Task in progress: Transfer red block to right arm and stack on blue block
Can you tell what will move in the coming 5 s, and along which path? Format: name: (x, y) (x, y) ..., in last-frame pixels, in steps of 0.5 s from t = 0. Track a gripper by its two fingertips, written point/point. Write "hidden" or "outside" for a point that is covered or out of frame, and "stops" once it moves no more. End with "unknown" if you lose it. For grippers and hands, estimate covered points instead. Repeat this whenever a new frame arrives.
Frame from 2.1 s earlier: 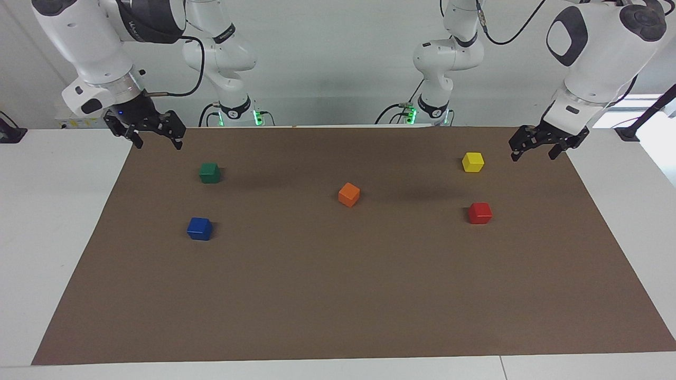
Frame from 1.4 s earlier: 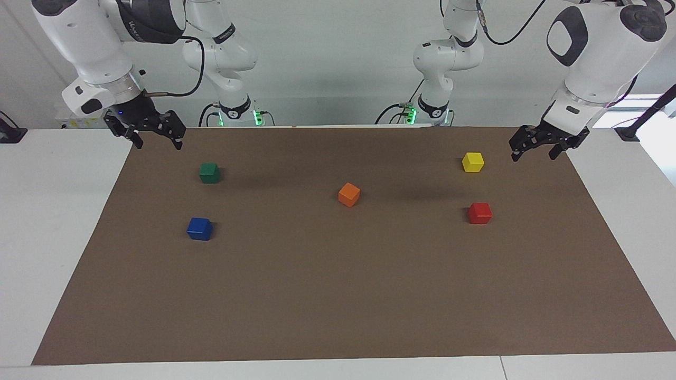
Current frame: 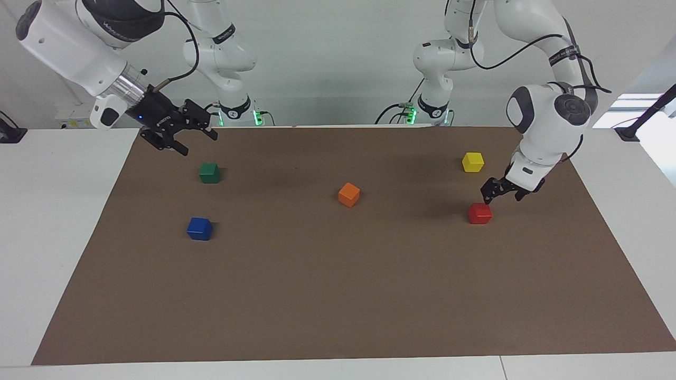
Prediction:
red block: (480, 213) (480, 213) (480, 213) (479, 212) (475, 204) (441, 185) (420, 171) (382, 158) (340, 147) (339, 138) (336, 130)
robot's left gripper: (488, 202)/(517, 199) (474, 210)/(501, 206) (463, 213)/(489, 211) (465, 217)/(480, 216) (467, 208)/(480, 202) (430, 192)/(433, 179) (401, 175)/(399, 159) (363, 174)/(359, 158) (334, 158)/(331, 143) (338, 151)/(334, 136) (330, 138)/(324, 126)
robot's right gripper: (187, 152)/(214, 137) (229, 168)/(240, 145) (264, 166)/(259, 140) (276, 163)/(262, 139) (301, 158)/(285, 135) (311, 154)/(293, 132) (323, 150)/(305, 129) (329, 147)/(311, 127) (336, 145)/(319, 126) stops

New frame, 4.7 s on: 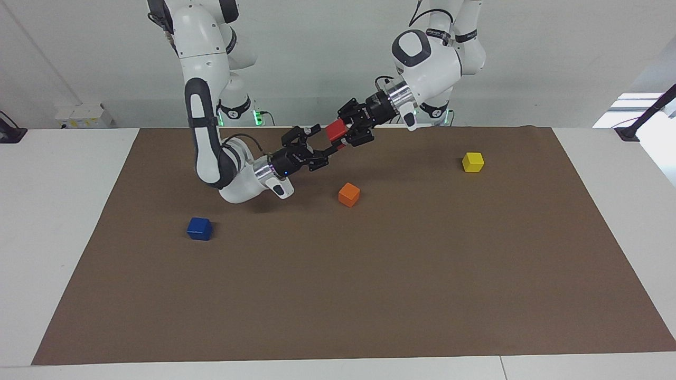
robot's right gripper: (336, 146)/(320, 126) (337, 147)/(320, 128) (340, 148)/(324, 129) (352, 148)/(337, 128) (352, 147)/(336, 128) (351, 144)/(336, 124) (350, 144)/(335, 124) (350, 141)/(335, 120) (349, 136)/(340, 123) stops

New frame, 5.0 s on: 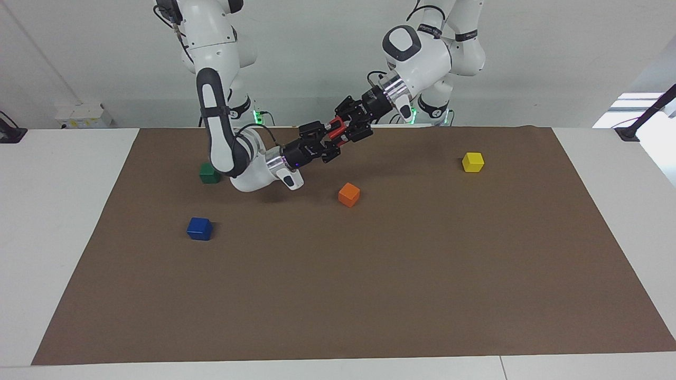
red block: (336, 131) (337, 133) (338, 136) (327, 151) (295, 169) (259, 189) (202, 204) (190, 223) stops
robot's left gripper: (333, 141)/(327, 129) (341, 145)/(329, 124) (354, 152)/(340, 130) (377, 158)/(363, 138) (412, 171)/(403, 152) (445, 191)/(448, 173) (479, 198)/(501, 188) (502, 176)/(532, 167) (501, 162)/(532, 154) (507, 160)/(536, 152) (506, 159)/(535, 151)
robot's right gripper: (349, 135)/(340, 123) (348, 137)/(339, 124) (349, 141)/(340, 129) (339, 155)/(333, 142) (290, 182)/(292, 172) (234, 202)/(247, 198) (190, 208)/(207, 208) (186, 229)/(202, 230) (187, 229)/(203, 231) (189, 226)/(205, 227) (189, 225)/(206, 226)

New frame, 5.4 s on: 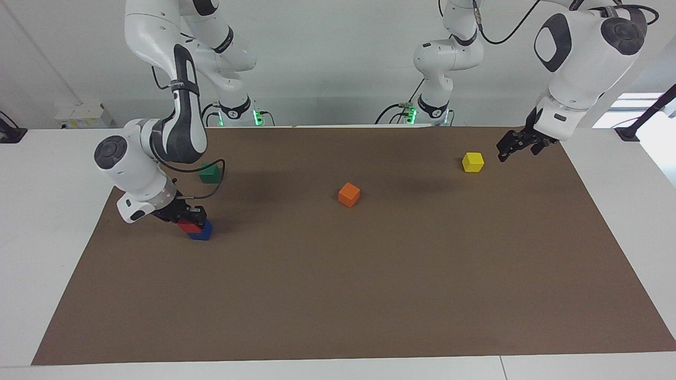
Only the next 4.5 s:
robot's right gripper: (186, 225)/(202, 226) (186, 225)/(202, 226) (182, 223)/(207, 225) (180, 224)/(207, 225) (171, 220)/(201, 221) (153, 188)/(186, 187) (133, 151)/(170, 151) (135, 152)/(172, 153) (137, 153)/(173, 153) (141, 150)/(176, 150)

